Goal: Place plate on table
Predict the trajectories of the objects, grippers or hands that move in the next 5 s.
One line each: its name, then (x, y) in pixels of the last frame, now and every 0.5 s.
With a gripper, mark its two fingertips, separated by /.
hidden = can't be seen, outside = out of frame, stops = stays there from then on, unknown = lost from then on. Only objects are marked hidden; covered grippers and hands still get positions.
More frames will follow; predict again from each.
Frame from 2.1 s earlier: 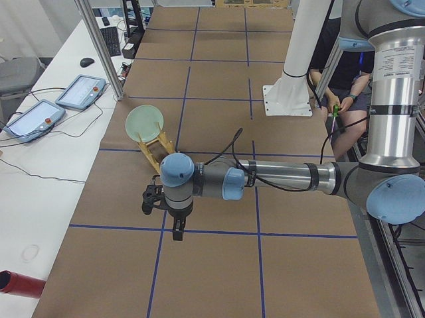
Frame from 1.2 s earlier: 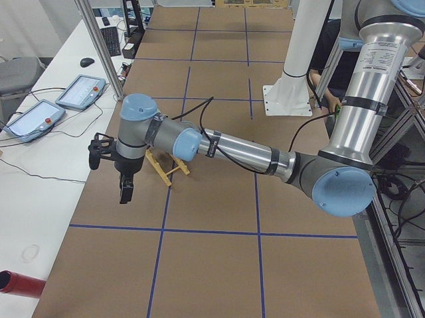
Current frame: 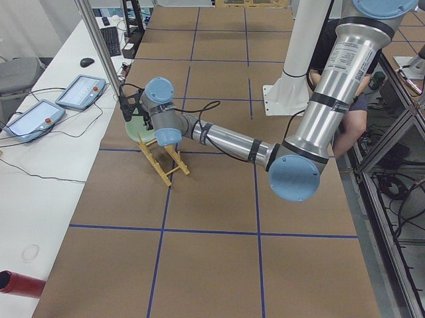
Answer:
pale green plate: (145, 123) (145, 123) (145, 123) (142, 121) (138, 118) (133, 115) (136, 107) (147, 95) (159, 89) (169, 95) (172, 98)
robot's left gripper: (145, 124)/(139, 104) (141, 116)/(135, 97) (140, 115)/(134, 98) (140, 113)/(136, 99) (137, 106)/(136, 105) (131, 98)/(131, 98) (129, 87)/(129, 86) (142, 70)/(142, 69) (157, 70)/(157, 69) (175, 83)/(175, 83) (182, 92)/(182, 92)

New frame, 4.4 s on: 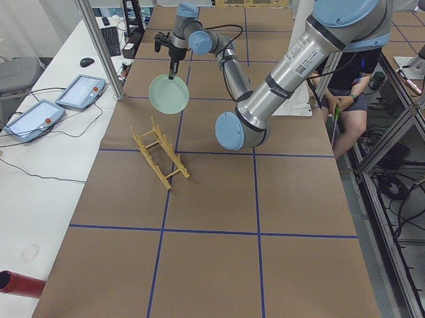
pale green plate: (169, 94) (172, 97) (174, 100) (178, 103) (185, 105) (187, 111) (189, 117) stops
robot's left gripper: (171, 80)/(171, 79) (181, 91)/(181, 91) (185, 99)/(186, 99) (189, 96)/(189, 96) (195, 98)/(195, 98) (196, 100)/(198, 99) (194, 92)/(203, 88) (177, 85)/(186, 77) (150, 108)/(161, 96) (130, 170)/(143, 153) (154, 235)/(162, 212)

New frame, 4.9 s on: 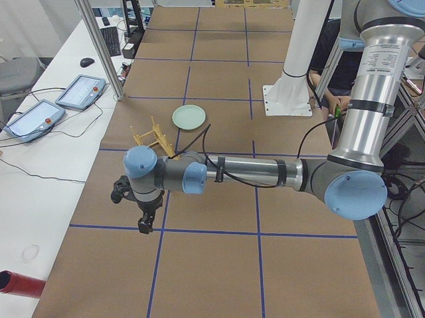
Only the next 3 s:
robot's left gripper: (150, 230)/(159, 207) (178, 253)/(182, 228) (194, 237)/(196, 213) (191, 232)/(194, 208) (188, 232)/(192, 208) (189, 243)/(192, 218) (191, 249)/(194, 224)

